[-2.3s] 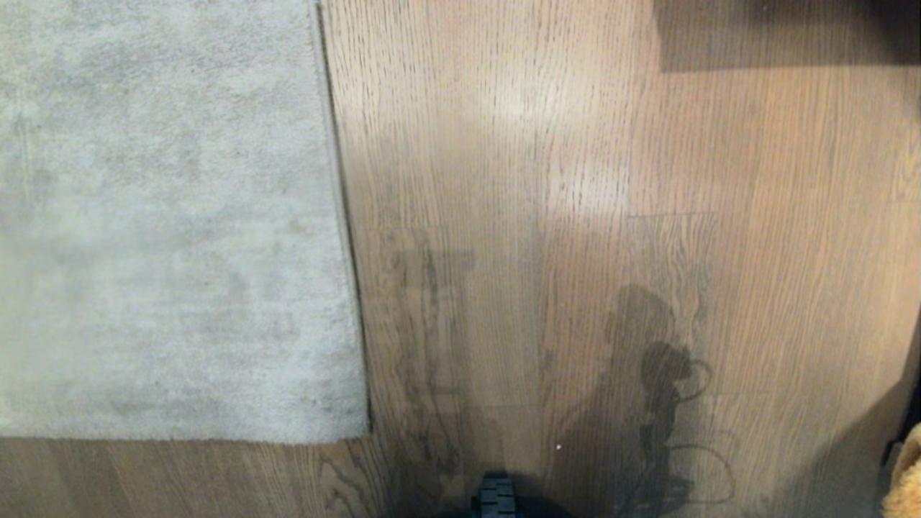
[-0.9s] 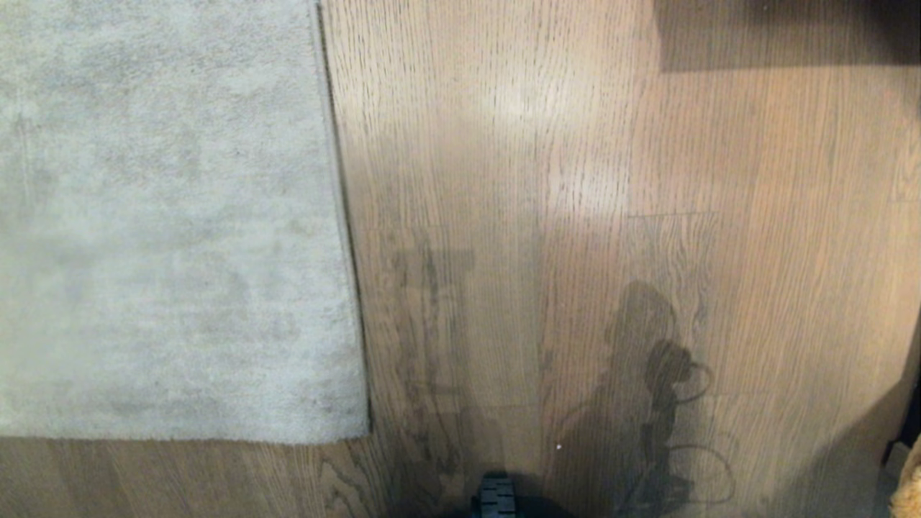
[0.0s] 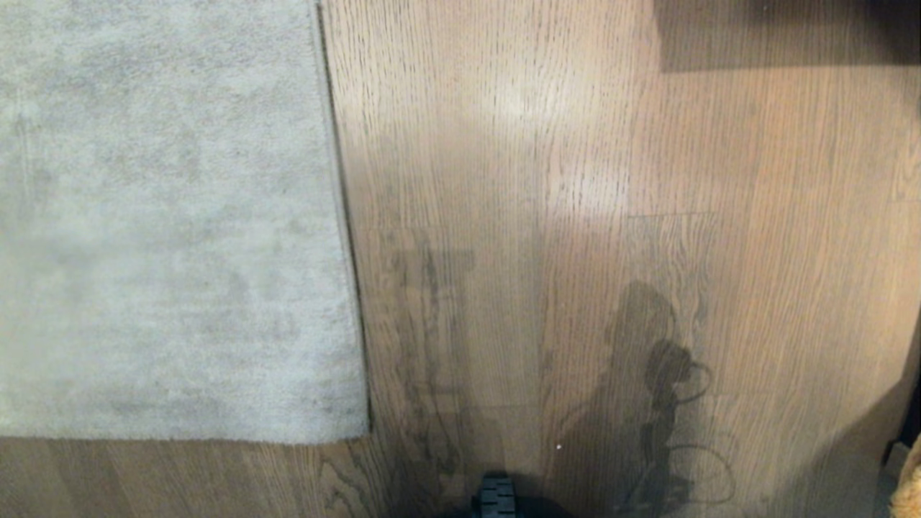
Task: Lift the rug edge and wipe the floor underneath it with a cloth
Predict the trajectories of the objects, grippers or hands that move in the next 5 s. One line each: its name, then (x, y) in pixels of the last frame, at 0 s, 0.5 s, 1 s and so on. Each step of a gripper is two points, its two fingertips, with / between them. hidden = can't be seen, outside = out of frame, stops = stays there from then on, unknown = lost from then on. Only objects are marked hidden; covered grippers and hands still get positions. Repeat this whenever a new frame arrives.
left gripper: outside outside outside outside outside outside (216, 498)/(224, 508) (276, 457)/(284, 466) (346, 412)/(357, 423) (356, 396)/(386, 416) (341, 400)/(390, 422)

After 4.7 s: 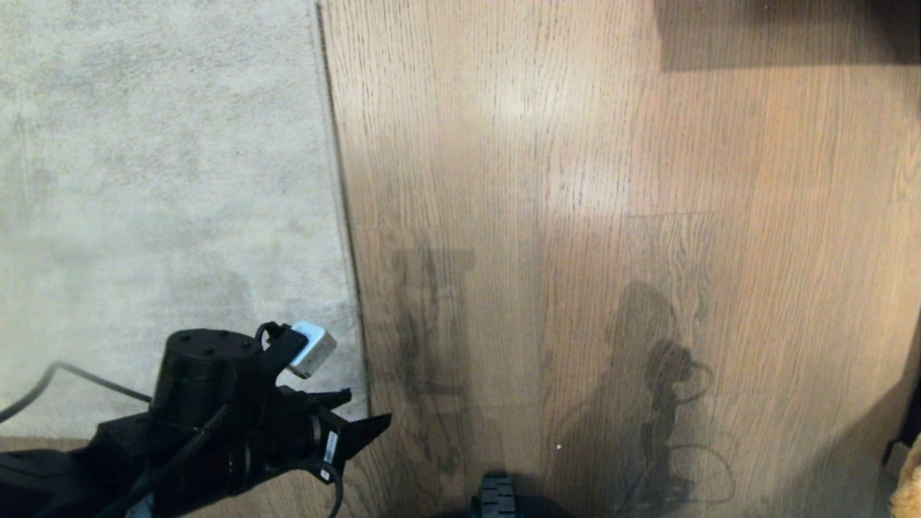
left gripper: (351, 393)/(391, 416) (336, 404)/(389, 425) (292, 410)/(344, 433) (275, 409)/(327, 432) (278, 403)/(329, 426) (295, 393)/(343, 415) (309, 384)/(356, 405) (320, 377)/(365, 399) (331, 376)/(374, 399) (326, 371)/(368, 394) (344, 366)/(378, 386)

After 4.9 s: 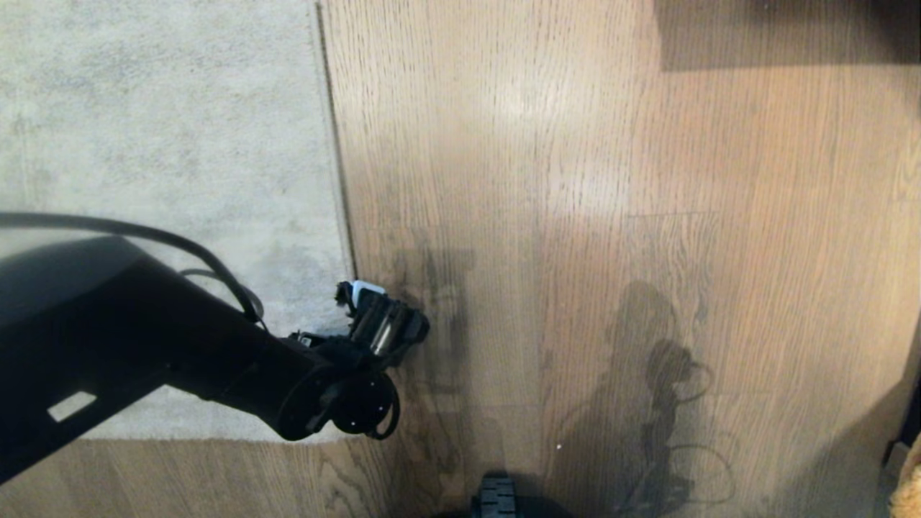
left gripper: (343, 366)/(380, 387) (355, 372)/(369, 382) (348, 376)/(356, 381) (329, 373)/(336, 378) (308, 362)/(316, 366) (292, 359)/(299, 364) (267, 401)/(275, 405) (255, 430)/(262, 435) (249, 452)/(257, 456) (244, 461)/(251, 465) (241, 455)/(249, 459)

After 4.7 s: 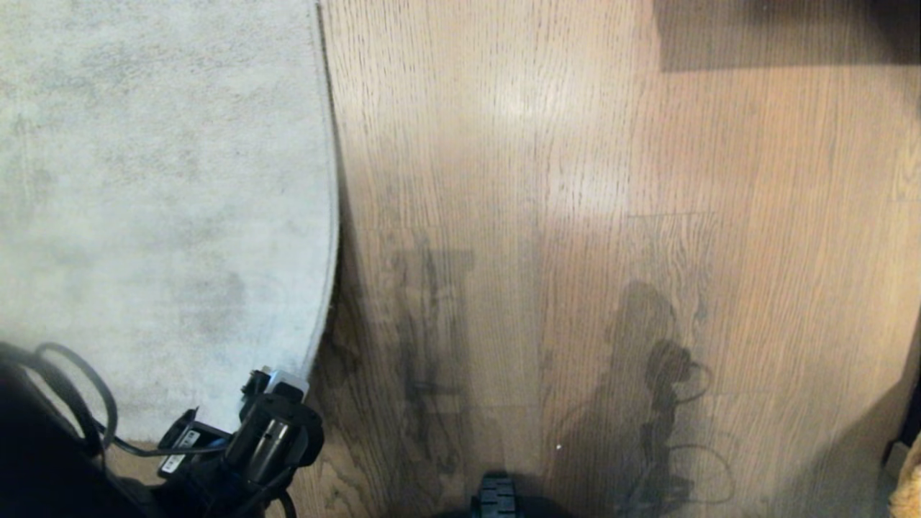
light gray rug: (161, 222) (162, 221) (162, 219) (158, 212) (153, 201) stops
left gripper: (243, 459)/(250, 463) (240, 452)/(247, 456) (230, 442)/(237, 447) (191, 426)/(198, 431) (138, 409)/(145, 414) (99, 401)/(107, 406) (87, 402)/(94, 407) (92, 411)/(99, 416) (94, 416)/(101, 421) stops

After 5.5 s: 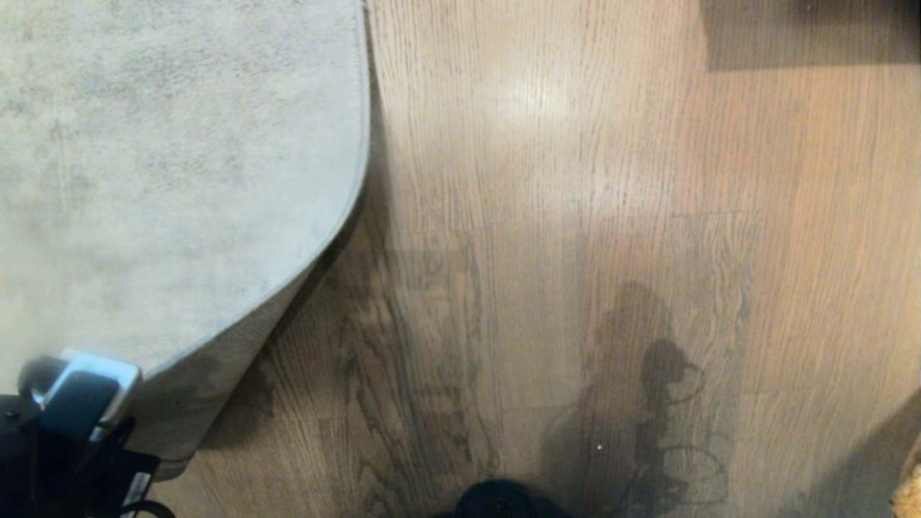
light gray rug: (164, 207) (179, 211) (177, 211) (165, 213) (165, 213) (176, 211) (184, 210) stops
orange cloth: (909, 486) (911, 493) (911, 494) (911, 494) (911, 492) (910, 488) (907, 481) (885, 464) (805, 444) (654, 434) (423, 481)
left gripper: (105, 417)/(112, 422) (106, 416)/(114, 420) (86, 414)/(94, 419) (49, 423)/(56, 428) (49, 423)/(56, 428) (82, 416)/(89, 420) (108, 410)/(115, 415) stops
right gripper: outside outside outside outside outside outside outside outside (802, 489)/(808, 478) (663, 470)/(668, 458) (456, 508)/(460, 498)

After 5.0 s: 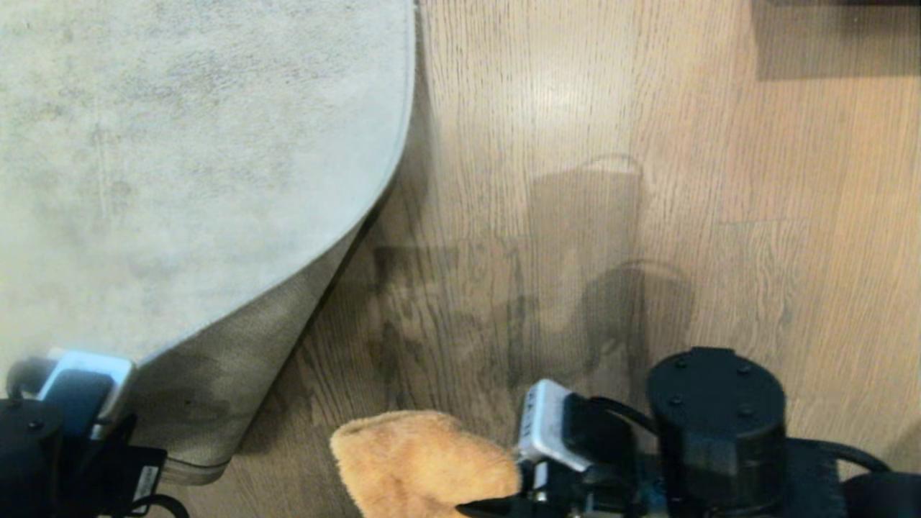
orange cloth: (423, 481) (372, 463) (328, 443) (318, 410) (345, 360) (373, 327) (379, 305) (398, 264) (397, 274) (365, 335) (332, 381)
left gripper: (114, 411)/(121, 416) (112, 413)/(119, 417) (110, 414)/(117, 419) (105, 417)/(112, 422) (98, 424)/(105, 428) (96, 425)/(104, 430) (97, 427)/(104, 431) (98, 427)/(105, 432) (98, 428)/(105, 432) (96, 432)/(103, 437) (91, 440)/(98, 445)
right gripper: (456, 508)/(460, 498) (391, 489)/(397, 480) (336, 467)/(343, 459) (324, 429)/(331, 422) (348, 378)/(356, 372) (374, 345)/(381, 339) (381, 321)/(388, 316) (401, 280)/(408, 274) (402, 291)/(409, 285) (371, 354)/(378, 349) (338, 403)/(345, 397)

